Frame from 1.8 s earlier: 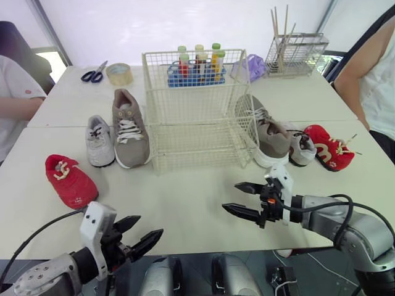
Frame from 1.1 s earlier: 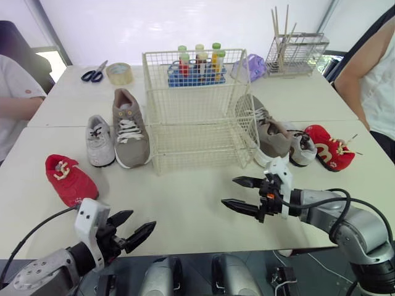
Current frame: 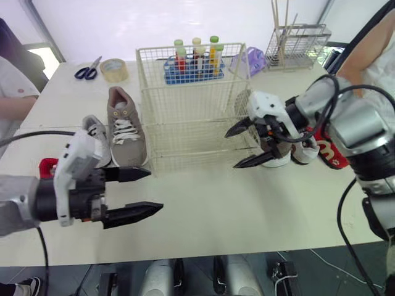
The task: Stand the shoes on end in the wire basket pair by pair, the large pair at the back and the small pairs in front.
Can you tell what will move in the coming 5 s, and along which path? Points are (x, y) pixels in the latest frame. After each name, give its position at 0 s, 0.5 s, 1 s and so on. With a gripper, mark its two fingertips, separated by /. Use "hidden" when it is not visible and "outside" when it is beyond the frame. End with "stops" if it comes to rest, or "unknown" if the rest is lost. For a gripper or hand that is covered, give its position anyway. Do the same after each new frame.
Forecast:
white wire basket: (196, 109) (193, 112) (189, 116) (189, 119) (189, 120) (187, 120) (189, 120) (187, 119) (186, 119) (187, 117) (189, 116)
large grey sneaker: (263, 128) (262, 129) (260, 129) (260, 129) (260, 128) (258, 128) (260, 128) (269, 96) (294, 18) (241, 63) (169, 138)
small white shoe: (302, 143) (300, 143) (297, 143) (298, 143) (299, 142) (297, 141) (297, 141) (292, 136) (287, 130) stops
left gripper: (152, 173)/(164, 205) (152, 178)/(166, 209) (152, 181)/(167, 211) (154, 182)/(167, 211) (164, 179)/(177, 208) (183, 179)/(197, 208) (187, 185)/(203, 213) (179, 180)/(196, 206) (167, 168)/(182, 192) (114, 140)/(121, 157) (51, 107)/(49, 117)
right gripper: (225, 136)/(233, 167) (225, 148)/(228, 164) (221, 159)/(220, 166) (221, 146)/(220, 159) (252, 130)/(244, 148) (286, 147)/(265, 157) (289, 141)/(265, 145) (297, 104)/(279, 106) (322, 17)/(311, 20) (287, 37)/(285, 46) (237, 83)/(243, 100)

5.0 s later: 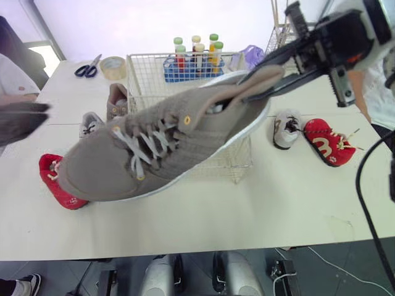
large grey sneaker: (169, 138) (180, 150) (177, 141) (173, 107) (182, 64) (193, 57) (208, 46) (223, 35) (236, 14) (226, 33) (215, 55)
left gripper: (51, 107)/(49, 117) (133, 139)/(127, 158) (137, 139)/(138, 153) (135, 126)/(140, 133) (153, 84)/(160, 84) (162, 86)/(169, 85) (151, 98)/(161, 108) (139, 110)/(153, 130) (130, 121)/(147, 143) (129, 121)/(148, 141) (132, 121)/(150, 140)
right gripper: (237, 83)/(243, 100) (239, 100)/(249, 115) (255, 50)/(262, 87) (289, 4)/(285, 54) (243, 52)/(236, 51) (235, 49)/(238, 30) (241, 34)/(245, 21) (248, 19)/(252, 13) (259, 0)/(262, 0) (244, 22)/(239, 27) (241, 31)/(232, 47)

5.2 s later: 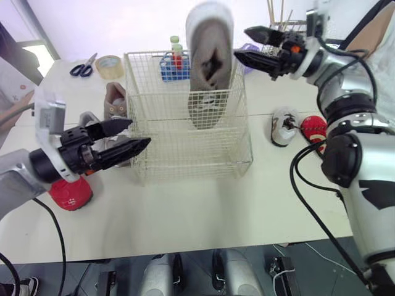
white wire basket: (188, 115) (188, 115) (189, 115) (194, 114) (195, 114) (198, 114) (201, 113) stops
large grey sneaker: (210, 65) (220, 66) (221, 66) (227, 66) (227, 66) (231, 66) (235, 66) stops
large grey sneaker: (122, 125) (122, 125) (123, 125) (128, 123) (128, 115) (131, 71) (134, 27) (173, 4) (177, 26) (182, 44) (186, 54)
small white shoe: (285, 127) (285, 127) (286, 127) (289, 128) (290, 128) (292, 129) (295, 130) stops
small white shoe: (91, 139) (91, 139) (92, 138) (97, 137) (97, 137) (99, 135) (102, 134) stops
left gripper: (133, 121)/(151, 139) (133, 117)/(151, 133) (66, 74)/(68, 77) (113, 103)/(116, 105) (121, 116)/(125, 118) outside outside outside (154, 0)/(160, 4) (162, 39)/(169, 44) (160, 55)/(180, 68)
right gripper: (244, 31)/(233, 53) (267, 17)/(254, 42) (302, 25)/(297, 35) (233, 114)/(241, 155) (237, 118)/(246, 163) (242, 105)/(248, 150) (247, 91)/(250, 138) (263, 71)/(263, 120) (265, 74)/(262, 122) (264, 92)/(253, 122) (270, 105)/(256, 131)

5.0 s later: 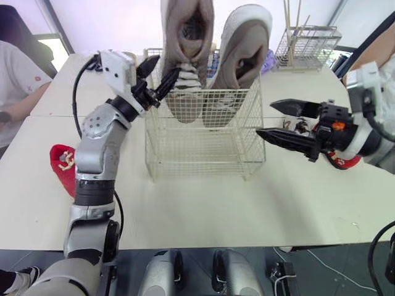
white wire basket: (204, 113) (205, 113) (205, 114) (202, 116) (199, 117) (195, 118) (193, 118) (187, 118) (194, 117) stops
large grey sneaker: (238, 66) (239, 67) (239, 68) (235, 70) (231, 71) (227, 71) (223, 72) (218, 69) (225, 68) (228, 63) (230, 64)
large grey sneaker: (186, 54) (192, 61) (196, 67) (192, 69) (189, 71) (185, 71) (181, 72) (175, 70) (181, 69) (182, 66) (185, 66)
small white shoe: (297, 131) (297, 131) (297, 131) (295, 132) (294, 131) (291, 130) (290, 129) hidden (238, 49) (205, 149) (210, 155)
small white shoe: (104, 133) (105, 133) (106, 134) (106, 136) (106, 138) (101, 139) (98, 141) (94, 142) (99, 139) stops
left gripper: (160, 55)/(180, 68) (138, 70)/(160, 80) (129, 91)/(153, 102) (172, 142)/(197, 159) (196, 174)/(222, 196) (191, 175)/(217, 197) (187, 174)/(213, 195) (172, 168)/(192, 188) (137, 168)/(144, 190) (142, 137)/(140, 161) (171, 156)/(171, 176)
right gripper: (270, 105)/(256, 131) (300, 70)/(282, 90) (323, 54)/(300, 66) (315, 110)/(290, 113) (298, 142)/(277, 141) (293, 129)/(275, 135) (293, 123)/(283, 128) outside (268, 58)/(250, 89) (217, 109)/(239, 143) (218, 113)/(245, 151)

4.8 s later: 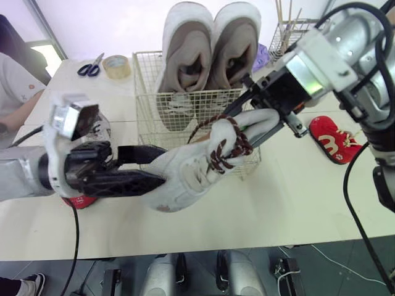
small white shoe: (207, 159) (214, 150) (199, 102) (188, 62) (189, 53) (198, 53) (232, 67) (233, 86) (225, 105) (219, 120) (220, 120)
left gripper: (170, 152)/(166, 181) (174, 160)/(180, 170) (163, 137)/(169, 138) (162, 100)/(168, 99) (167, 92)/(173, 90) (172, 98)/(179, 97) (161, 126)/(173, 140) (157, 136)/(171, 153) (155, 141)/(170, 156) (138, 138)/(152, 149) (60, 105)/(64, 108)
right gripper: (218, 117)/(244, 150) (217, 106)/(247, 153) (267, 58)/(271, 82) (228, 69)/(228, 71) (208, 69)/(205, 62) (204, 59)/(201, 55) (237, 72)/(234, 77) (248, 77)/(244, 90) (250, 79)/(246, 98) (247, 81)/(246, 110) (221, 85)/(239, 132)

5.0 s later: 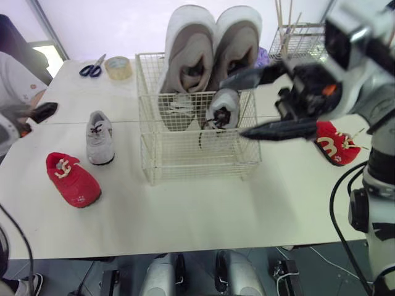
large grey sneaker: (186, 68) (186, 66) (187, 65) (188, 65) (188, 66) (188, 67) (188, 67) (187, 66) (188, 66) (191, 67) (194, 68)
small white shoe: (100, 138) (98, 137) (79, 106) (81, 45) (141, 58) (125, 49) (109, 100) (98, 144) (96, 142) (99, 141) (102, 141)
left gripper: (55, 103)/(58, 105) (92, 126)/(96, 130) (76, 97)/(79, 101) (64, 32)/(70, 37) (106, 22)/(119, 26) (89, 3)/(104, 4) (83, 51)/(96, 53) (84, 100)/(96, 103) (91, 107)/(100, 110) (96, 114)/(96, 126) (99, 129)/(94, 149)
right gripper: (219, 85)/(239, 134) (214, 111)/(225, 157) (216, 107)/(223, 151) (227, 84)/(229, 123) (224, 74)/(228, 111) (216, 71)/(220, 106) (220, 84)/(229, 123) (225, 96)/(237, 139) (228, 98)/(238, 140) (227, 106)/(237, 147) (223, 114)/(232, 154)

